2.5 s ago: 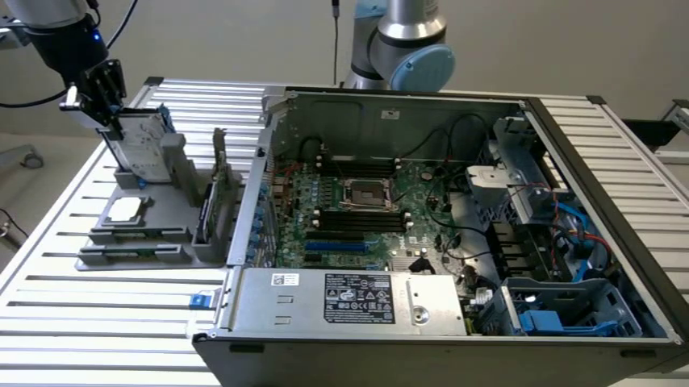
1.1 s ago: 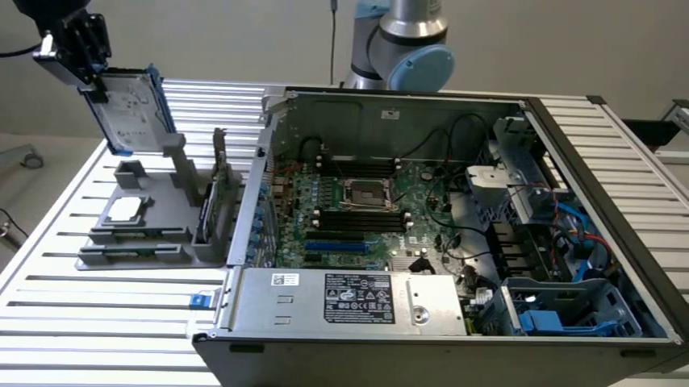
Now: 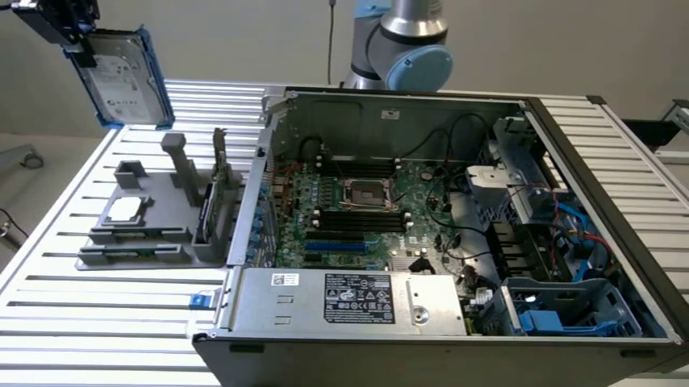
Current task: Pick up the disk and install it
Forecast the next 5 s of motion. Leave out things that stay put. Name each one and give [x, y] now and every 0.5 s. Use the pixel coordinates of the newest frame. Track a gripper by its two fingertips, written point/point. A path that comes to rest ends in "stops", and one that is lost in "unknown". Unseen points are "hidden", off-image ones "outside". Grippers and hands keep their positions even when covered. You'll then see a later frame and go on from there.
hard disk in blue caddy: [123, 80] [125, 65] [131, 54] [143, 50] [157, 49] [171, 48] [186, 45] [200, 45] [214, 47] [228, 49] [242, 51]
black two-finger gripper: [86, 67]/[91, 61] [86, 51]/[92, 45] [93, 39]/[98, 33] [108, 33]/[112, 28] [124, 33]/[128, 27] [139, 31]/[143, 26] [153, 27]/[158, 22] [168, 27]/[172, 23] [183, 29]/[186, 24] [197, 31]/[201, 26] [212, 32]/[215, 27]

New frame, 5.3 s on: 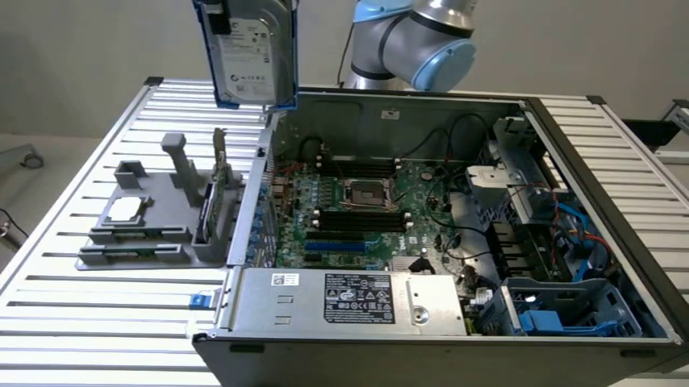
hard disk in blue caddy: [251, 52] [269, 52] [288, 54] [307, 56] [322, 59] [336, 63] [351, 66] [366, 70] [382, 75] [398, 81] [411, 88]
black two-finger gripper: [221, 33]/[224, 28] [240, 35]/[242, 29] [259, 37]/[261, 31] [279, 40]/[280, 33] [295, 44]/[295, 38] [311, 49]/[311, 42] [326, 53]/[327, 46] [342, 58]/[342, 50] [359, 63]/[358, 55] [374, 69]/[372, 61] [385, 77]/[384, 68]

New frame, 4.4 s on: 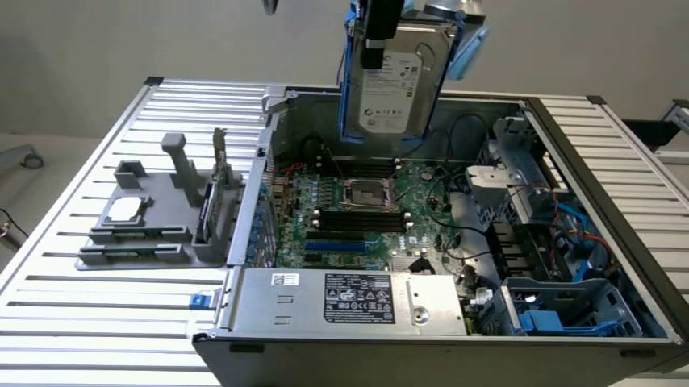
hard disk in blue caddy: [395, 80] [409, 87] [421, 95] [434, 101] [447, 109] [458, 117] [470, 125] [481, 134] [490, 145] [500, 156] [510, 168]
black two-finger gripper: [371, 68]/[370, 59] [383, 75]/[381, 66] [395, 83]/[393, 73] [409, 91]/[406, 81] [422, 99]/[418, 89] [432, 107]/[428, 97] [442, 116]/[438, 105] [453, 126]/[449, 114] [462, 137]/[457, 125] [472, 150]/[466, 136] [481, 162]/[475, 148]

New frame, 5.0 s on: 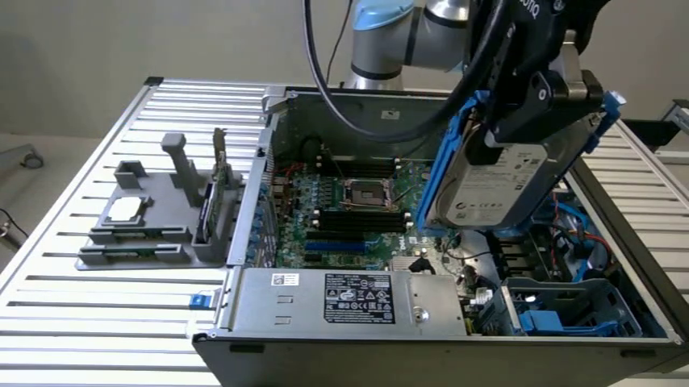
hard disk in blue caddy: [510, 168] [522, 179] [535, 193] [553, 206] [578, 219] [596, 225] [612, 230] [628, 235] [641, 238] stops
black two-finger gripper: [481, 162]/[475, 148] [492, 177]/[485, 162] [506, 192]/[498, 176] [527, 206]/[518, 189] [555, 220]/[545, 203] [577, 226]/[565, 209] [597, 231]/[585, 214] [617, 236]/[604, 219] [633, 239]/[619, 222] stops

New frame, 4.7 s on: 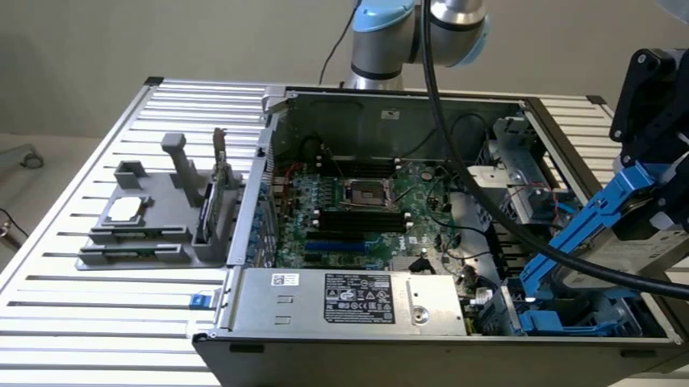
hard disk in blue caddy: [639, 236] [639, 236] [639, 237] [636, 239] [628, 244] [624, 248] [621, 248] stops
black two-finger gripper: [631, 238]/[617, 220] [631, 238]/[617, 220] [629, 238]/[615, 221] [626, 241]/[612, 224] [619, 247]/[606, 229] [615, 250]/[602, 232] [611, 250]/[598, 233] stops

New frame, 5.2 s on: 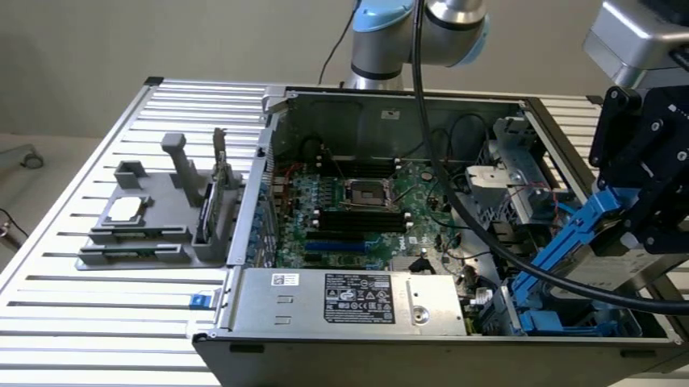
hard disk in blue caddy: [618, 252] [616, 254] [613, 256] [611, 259] [608, 261] [604, 263] [600, 264] [599, 264] [568, 299] [550, 320] [550, 320]
black two-finger gripper: [607, 254]/[594, 236] [605, 257]/[593, 240] [602, 260]/[590, 242] [599, 262]/[587, 245] [595, 264]/[584, 247] [591, 266]/[581, 249] [588, 266]/[578, 249] [587, 266]/[576, 249] [591, 272]/[571, 244] stops

